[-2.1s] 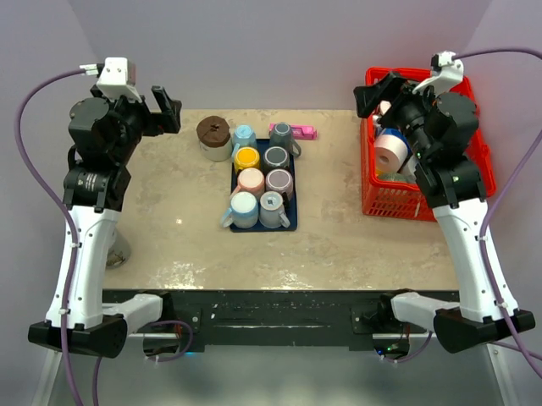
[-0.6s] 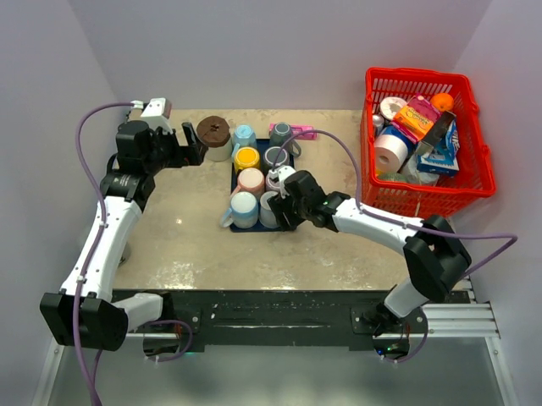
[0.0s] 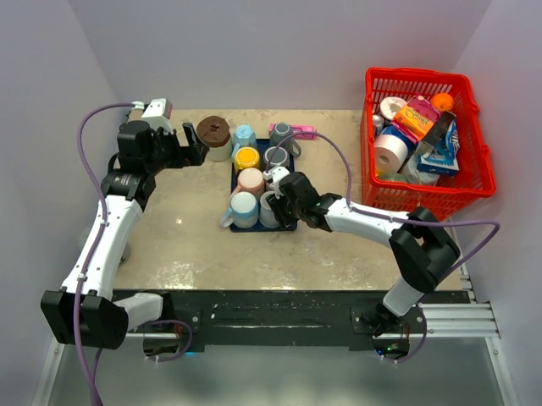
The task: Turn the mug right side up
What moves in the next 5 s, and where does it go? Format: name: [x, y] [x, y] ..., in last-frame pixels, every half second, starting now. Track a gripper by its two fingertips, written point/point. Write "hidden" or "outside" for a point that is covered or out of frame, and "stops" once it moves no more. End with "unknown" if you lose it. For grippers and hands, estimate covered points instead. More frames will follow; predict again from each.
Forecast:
pale grey footed mug: [273, 210] [273, 210] [274, 207] [273, 190] [261, 159] [239, 147] [226, 151] [228, 149] [236, 142] [241, 140] [251, 141]
robot's left gripper: [179, 148]/[208, 148] [179, 153]/[207, 151] [179, 154]/[207, 152] [186, 164]/[212, 163] [211, 177]/[225, 184] [234, 178]/[236, 188] [236, 178]/[233, 183] [233, 175]/[232, 178] [238, 164]/[236, 168] [238, 164]/[237, 165] [245, 161]/[245, 162]
robot's right gripper: [277, 217]/[286, 210] [279, 220]/[284, 216] [285, 220]/[287, 219] [287, 207]/[289, 206] [266, 172]/[268, 172] [243, 161]/[245, 161] [222, 176]/[223, 175] [230, 174]/[231, 174] [236, 166]/[237, 165] [238, 165]/[240, 165] [245, 161]/[247, 161]

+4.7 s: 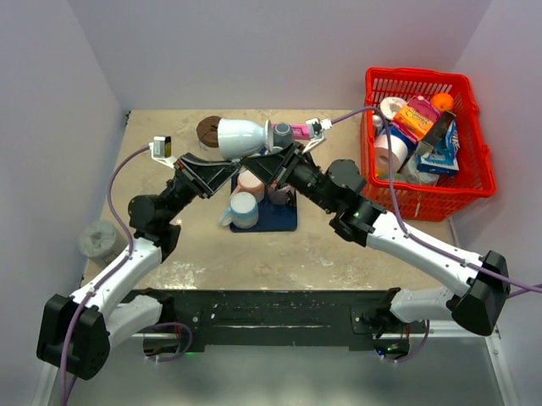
pale grey footed mug: [243, 139] [256, 142] [244, 137] [207, 142] [176, 159] [173, 168] [185, 163] [191, 161] stops
robot's left gripper: [241, 162]/[240, 163] [247, 161]/[248, 162] [237, 150]/[240, 150] [204, 143]/[209, 142] [161, 164]/[166, 162] [166, 173]/[171, 172] [179, 167]/[183, 166] [182, 165]/[196, 164] [171, 162]/[198, 157] [160, 149]/[189, 141] [173, 165]/[201, 161]
robot's right gripper: [240, 163]/[242, 162] [241, 170]/[253, 169] [245, 174]/[262, 174] [265, 176]/[283, 177] [280, 179]/[300, 181] [285, 177]/[305, 180] [286, 177]/[306, 179] [288, 176]/[308, 179] [290, 183]/[314, 185] [285, 194]/[312, 189] [279, 198]/[302, 190]

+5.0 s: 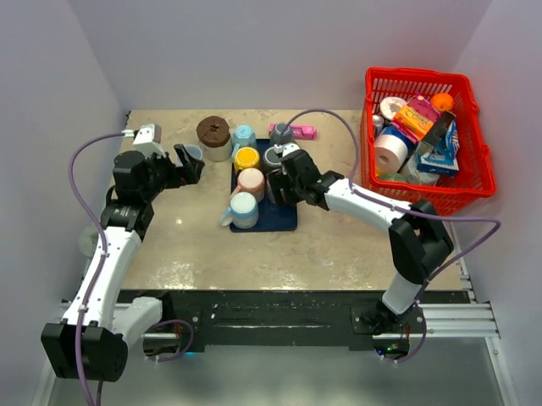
purple mug with black handle: [279, 186] [280, 187] [281, 189] [282, 193] [280, 161] [263, 136] [254, 136] [247, 137] [245, 135] [245, 135] [231, 136]
robot's left gripper: [175, 165]/[203, 163] [201, 164]/[222, 167] [204, 165]/[224, 169] [205, 166]/[225, 170] [213, 175]/[228, 174] [242, 171]/[248, 179] [242, 160]/[243, 171] [247, 158]/[246, 165] [249, 161]/[249, 163] [249, 161]/[249, 162] [234, 158]/[237, 158]
robot's right gripper: [278, 198]/[301, 189] [282, 201]/[296, 194] [289, 197]/[292, 195] [291, 200]/[293, 199] [289, 178]/[293, 177] [272, 157]/[274, 157] [260, 153]/[262, 153] [254, 158]/[255, 158] [251, 159]/[252, 158] [249, 160]/[252, 158] [245, 172]/[263, 167]

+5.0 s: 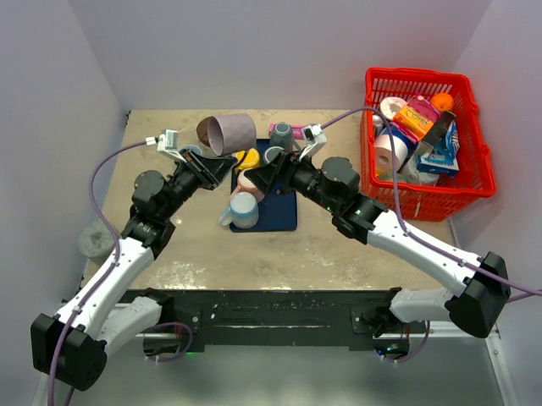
pale grey footed mug: [191, 161] hidden hidden hidden [183, 160] stops
purple mug with black handle: [232, 134] [218, 156] [216, 161] [216, 163] [212, 164] [208, 162] stops
robot's left gripper: [232, 158]/[235, 158] [207, 169]/[212, 169] [211, 178]/[216, 178] [210, 177]/[214, 176] [209, 177]/[214, 177] [204, 175]/[208, 175] [199, 172]/[218, 170] [207, 169]/[234, 170] [220, 206]/[245, 211] [228, 215]/[250, 221] [237, 224]/[245, 227]
robot's right gripper: [246, 172]/[264, 168] [267, 176]/[292, 173] [275, 181]/[302, 178] [280, 184]/[306, 182] [280, 185]/[307, 183] [279, 187]/[306, 185] [279, 191]/[307, 189] [277, 192]/[305, 189] [274, 195]/[301, 191] stops

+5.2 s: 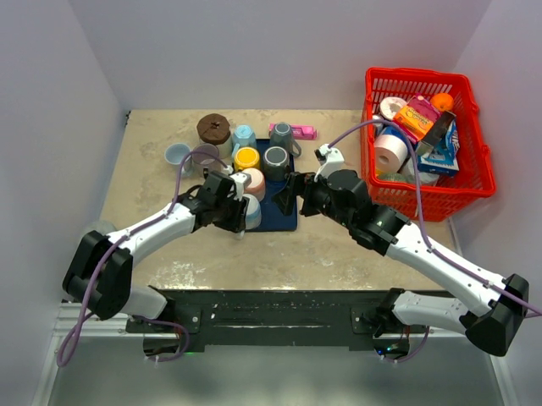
blue and white mug: [246, 212] [246, 212] [245, 209] [260, 177] [272, 156] [270, 154] [270, 155] [273, 150] [290, 141] [297, 151] hidden
robot's left gripper: [233, 223]/[245, 227] [236, 226]/[244, 228] [237, 222]/[241, 223] [253, 194]/[257, 195] [267, 177]/[268, 179] [265, 180]/[265, 183] [264, 180]/[264, 184] [262, 168]/[268, 191] [224, 159]/[253, 172] [201, 167]/[234, 178] [204, 172]/[236, 182]
robot's right gripper: [273, 197]/[300, 192] [273, 201]/[299, 196] [277, 204]/[302, 199] [273, 215]/[294, 208] [277, 187]/[289, 177] [273, 184]/[280, 173] [267, 186]/[269, 181] [273, 182]/[274, 181] [296, 155]/[299, 154] [307, 176]/[311, 175] [315, 176]/[319, 175]

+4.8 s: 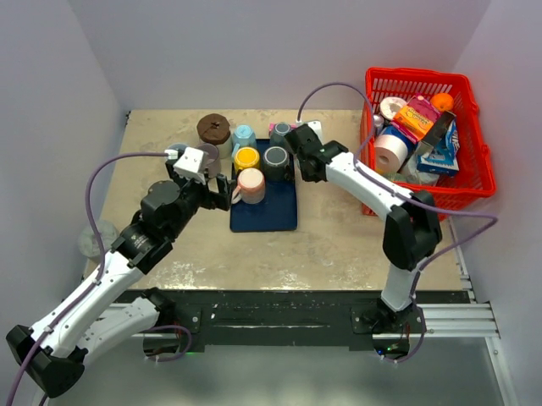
robot's left gripper: [203, 170]/[235, 181] [209, 172]/[239, 184] [213, 174]/[243, 186] [218, 178]/[247, 190] [221, 183]/[249, 194] [227, 179]/[256, 187] [233, 179]/[260, 188] [233, 190]/[256, 202] [237, 188]/[254, 196] [240, 191]/[251, 196] [242, 194]/[246, 196]
robot's right gripper: [315, 174]/[319, 173] [319, 175]/[322, 174] [313, 173]/[327, 170] [314, 163]/[340, 161] [310, 177]/[334, 171] [314, 184]/[337, 175] [312, 180]/[335, 173] [308, 184]/[331, 179] stops

